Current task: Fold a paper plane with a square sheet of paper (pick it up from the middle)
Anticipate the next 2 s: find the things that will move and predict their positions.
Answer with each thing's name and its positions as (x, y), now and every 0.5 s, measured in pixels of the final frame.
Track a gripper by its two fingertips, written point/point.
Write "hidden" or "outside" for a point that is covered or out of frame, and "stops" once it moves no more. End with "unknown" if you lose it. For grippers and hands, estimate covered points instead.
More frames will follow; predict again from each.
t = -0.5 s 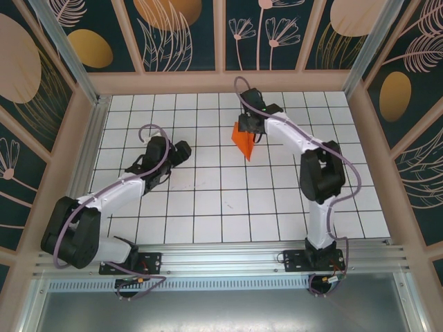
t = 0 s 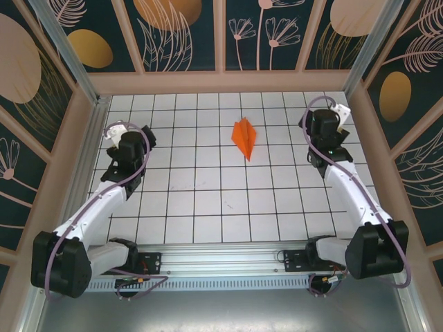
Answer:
robot's left gripper: (120, 144)/(142, 130) (100, 166)/(125, 154) (116, 156)/(141, 151) stops
robot's right gripper: (312, 114)/(336, 127) (321, 156)/(343, 169) (307, 149)/(331, 156) (302, 150)/(326, 155) (302, 150)/(326, 155)

